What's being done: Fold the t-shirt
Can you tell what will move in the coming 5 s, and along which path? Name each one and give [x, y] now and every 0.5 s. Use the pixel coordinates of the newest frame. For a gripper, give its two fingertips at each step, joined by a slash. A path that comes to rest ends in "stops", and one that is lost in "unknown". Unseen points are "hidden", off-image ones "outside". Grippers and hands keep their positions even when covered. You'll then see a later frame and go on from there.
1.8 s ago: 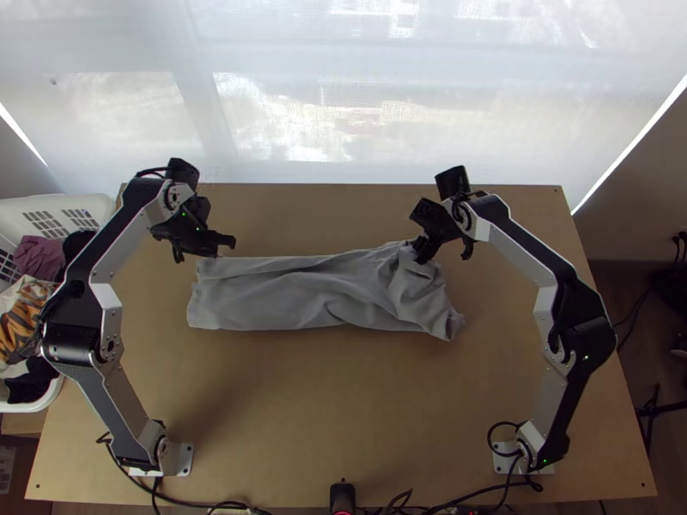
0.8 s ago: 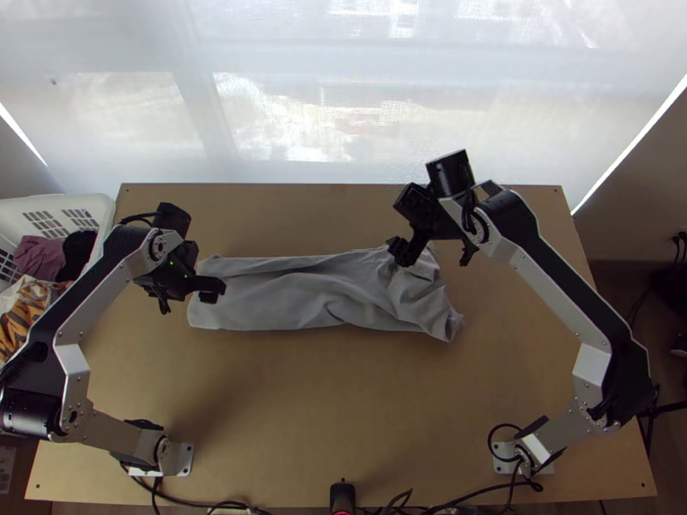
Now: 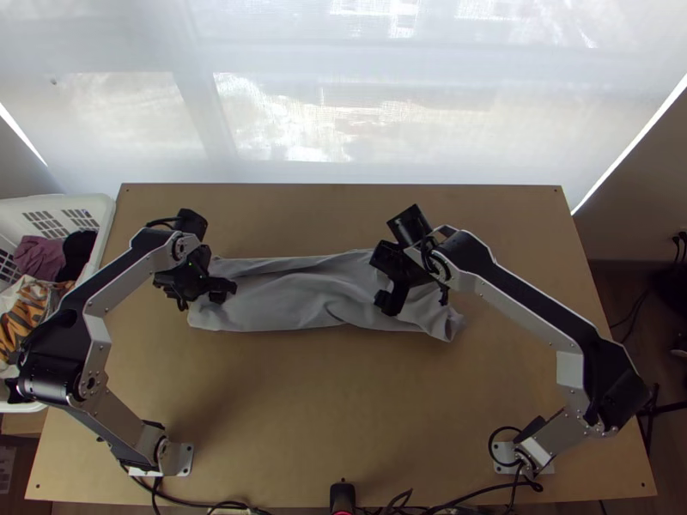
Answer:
gray t-shirt: [328, 292] [328, 292] [328, 290] [327, 290] [327, 289] [331, 287] [335, 285] [341, 282] [353, 276] [371, 273] [390, 283]
robot's left gripper: [198, 302]/[221, 304] [208, 297]/[209, 297] [207, 286]/[208, 286] [192, 299]/[215, 301] [190, 301]/[213, 303] [206, 297]/[208, 297] [214, 267]/[215, 267] [245, 246]/[247, 247] [283, 230]/[285, 230] [336, 226]/[338, 227] [386, 249]/[388, 250]
robot's right gripper: [372, 300]/[387, 263] [363, 305]/[377, 269] [356, 302]/[369, 268] [352, 299]/[366, 265] [351, 299]/[365, 265] [353, 304]/[366, 271] [353, 317]/[365, 285] [354, 323]/[366, 291] [367, 284]/[384, 250] [431, 239]/[460, 206] [469, 230]/[504, 198]

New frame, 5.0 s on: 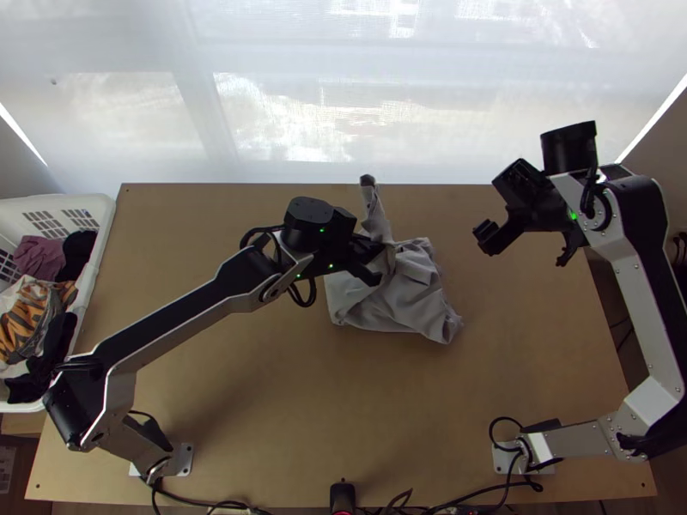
gray t-shirt: [390, 283] [395, 286] [396, 288] [397, 290] [398, 292] [399, 293] [400, 293] [400, 293] [407, 290] [437, 275] [468, 259]
robot's left gripper: [386, 249]/[388, 250] [417, 268]/[419, 269] [414, 280]/[433, 297] [346, 261]/[374, 283] [320, 280]/[347, 302] [325, 294]/[350, 315] [328, 298]/[352, 319] [293, 252]/[322, 272] [218, 234]/[255, 252] [186, 235]/[226, 249] [174, 238]/[215, 251]
robot's right gripper: [469, 230]/[504, 198] [474, 235]/[509, 202] [473, 237]/[508, 205] [440, 248]/[469, 213] [396, 304]/[414, 270] [397, 331]/[414, 300] [404, 311]/[423, 278] [394, 295]/[411, 259] [368, 315]/[380, 282] [384, 300]/[400, 272] [430, 269]/[452, 247]

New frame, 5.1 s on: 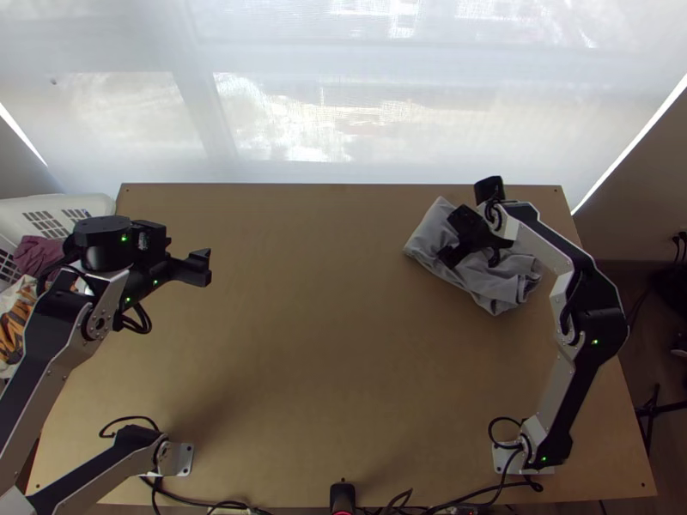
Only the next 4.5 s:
gray t-shirt: [474, 256] [531, 242] [547, 244] stops
robot's left gripper: [172, 240]/[213, 253] [156, 251]/[199, 263] [146, 260]/[190, 273] [134, 267]/[180, 279] [113, 282]/[161, 291] [114, 316]/[162, 321] [126, 330]/[170, 330] [123, 330]/[168, 332] [131, 330]/[174, 331] [141, 330]/[183, 333]
robot's right gripper: [442, 262]/[465, 243] [500, 234]/[530, 222] [531, 226]/[564, 219] [536, 206]/[571, 198] [499, 214]/[539, 196] [500, 285]/[544, 264] [484, 311]/[529, 292] [472, 323]/[516, 306] [474, 324]/[516, 314] [475, 324]/[516, 315]

